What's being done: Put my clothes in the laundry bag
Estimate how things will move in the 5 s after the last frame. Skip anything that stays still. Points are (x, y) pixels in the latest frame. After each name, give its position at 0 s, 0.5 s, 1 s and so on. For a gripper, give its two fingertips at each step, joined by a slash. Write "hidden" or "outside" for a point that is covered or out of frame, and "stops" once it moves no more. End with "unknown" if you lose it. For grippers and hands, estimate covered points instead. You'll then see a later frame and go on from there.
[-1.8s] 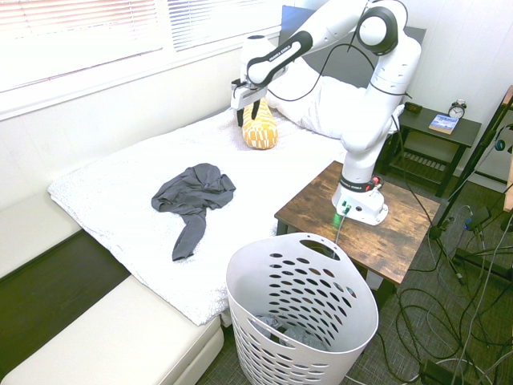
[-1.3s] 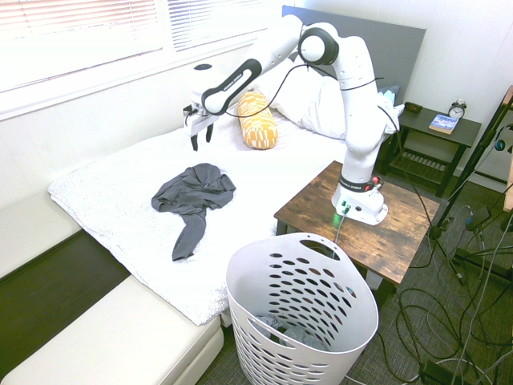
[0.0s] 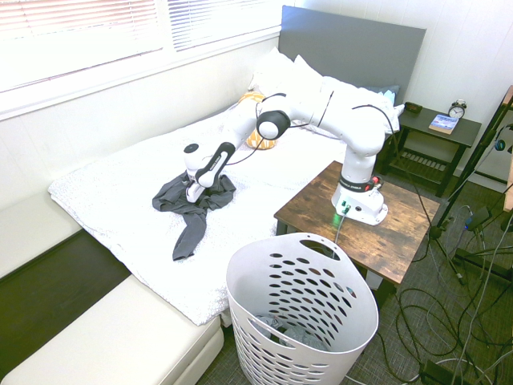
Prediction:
dark gray long-sleeve shirt: (193, 201) (194, 201) (194, 201) (194, 200) (185, 194) (170, 178) (178, 167) (239, 206) (287, 247) (285, 266) (269, 284)
robot gripper: (194, 206)/(203, 195) (194, 206)/(201, 197) (195, 205)/(199, 199) (196, 201)/(198, 199) (182, 176)/(184, 173) (163, 132)/(166, 130) (176, 108)/(179, 105) (248, 154)/(248, 150) (311, 207)/(308, 204) (334, 240)/(313, 227) (310, 238)/(298, 223)

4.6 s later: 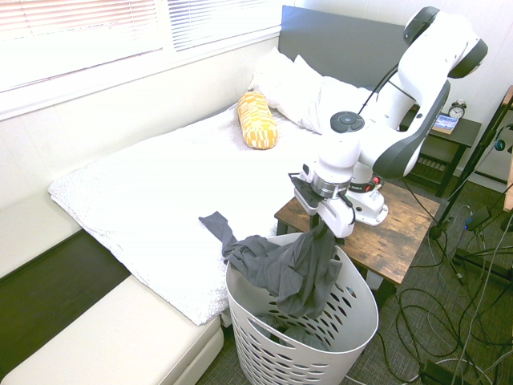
dark gray long-sleeve shirt: (285, 269) (264, 288) (263, 289) (263, 289) (263, 289) (264, 290) (264, 290) (264, 290) (263, 289) (262, 285) (263, 275)
robot gripper: (340, 245)/(313, 229) (302, 236)/(295, 221) (270, 237)/(271, 221) (239, 239)/(246, 222) (236, 244)/(247, 226) (241, 248)/(254, 232) (244, 250)/(258, 235) (247, 247)/(256, 238) (243, 238)/(249, 232) (230, 218)/(234, 214) (251, 203)/(254, 199)

